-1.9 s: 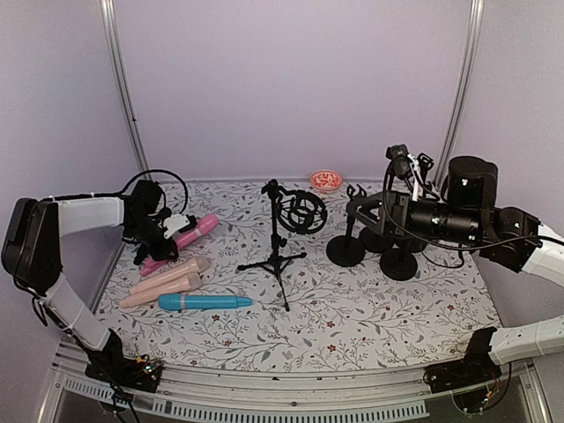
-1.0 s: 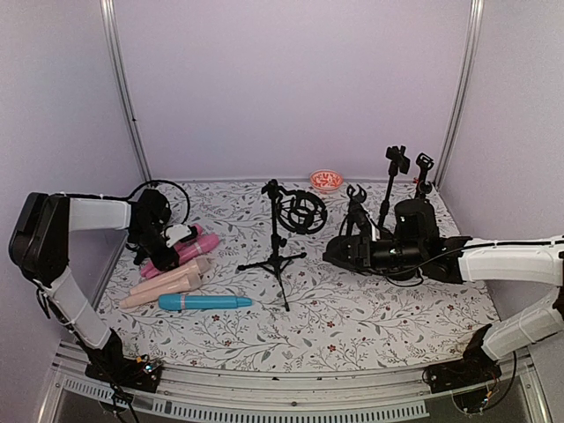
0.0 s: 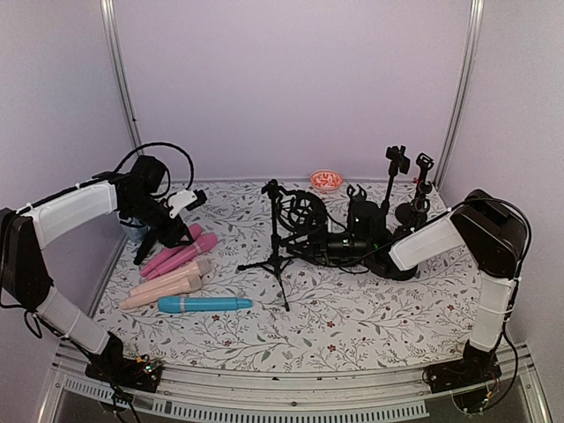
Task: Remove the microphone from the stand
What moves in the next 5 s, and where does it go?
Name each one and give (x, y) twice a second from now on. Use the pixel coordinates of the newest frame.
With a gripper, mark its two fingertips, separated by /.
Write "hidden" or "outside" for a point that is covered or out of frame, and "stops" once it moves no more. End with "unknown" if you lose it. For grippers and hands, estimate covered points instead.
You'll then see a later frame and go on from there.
robot's left gripper: (183, 229)/(192, 243) (185, 234)/(193, 248) (184, 235)/(192, 249) (183, 240)/(191, 254) stops
robot's right gripper: (284, 243)/(288, 249) (285, 240)/(286, 246) (284, 236)/(285, 244) (284, 240)/(285, 243) (289, 236)/(291, 239) (291, 237)/(294, 238) (288, 237)/(297, 238) (289, 235)/(293, 243) (288, 236)/(289, 247) (289, 237)/(289, 247) (288, 234)/(288, 239)

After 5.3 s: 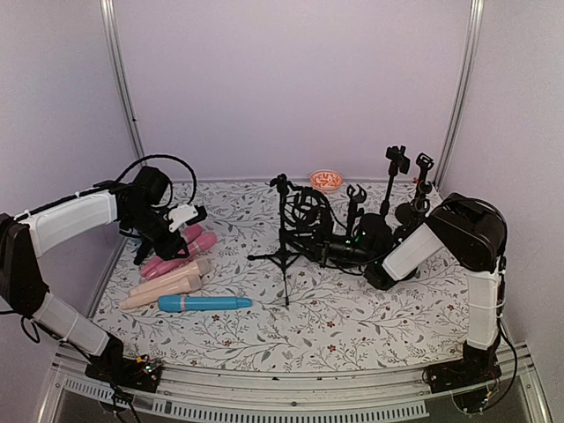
black tripod stand with shock mount: (293, 225) (293, 224) (289, 222) (288, 222) (289, 222) (289, 222) (290, 222) (290, 222) (288, 221) (275, 239) (271, 242)
robot's right gripper: (289, 235)/(289, 239) (290, 237)/(292, 239) (285, 235)/(289, 235) (285, 239)/(293, 243) (289, 235)/(290, 246) (287, 230)/(286, 239) (287, 234)/(287, 238) (287, 236)/(289, 239) (285, 235)/(289, 235) (289, 232)/(301, 235) (302, 244)/(308, 250)

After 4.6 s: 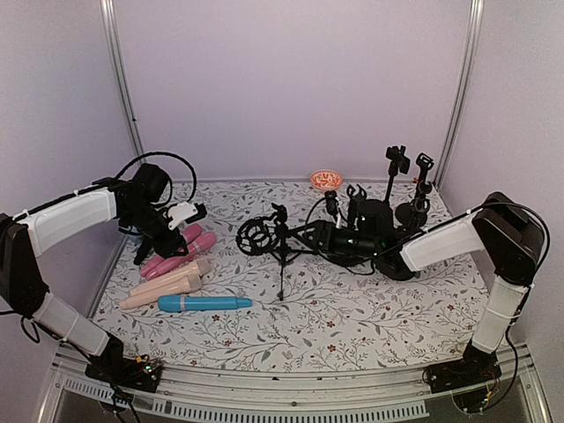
robot's left gripper: (179, 239)/(186, 254) (179, 239)/(186, 254) (179, 240)/(186, 255) (179, 241)/(187, 255) (175, 235)/(185, 251) (163, 220)/(185, 238) (157, 219)/(181, 231) (150, 216)/(177, 226) (142, 212)/(170, 219) stops
robot's right gripper: (293, 233)/(303, 236) (300, 240)/(306, 247) (288, 259)/(298, 259) (278, 269)/(281, 268) (282, 265)/(304, 258) (340, 260)/(371, 251) (416, 229)/(450, 232) (448, 230)/(479, 238) (447, 215)/(476, 223) (435, 215)/(464, 219) (434, 215)/(463, 219)

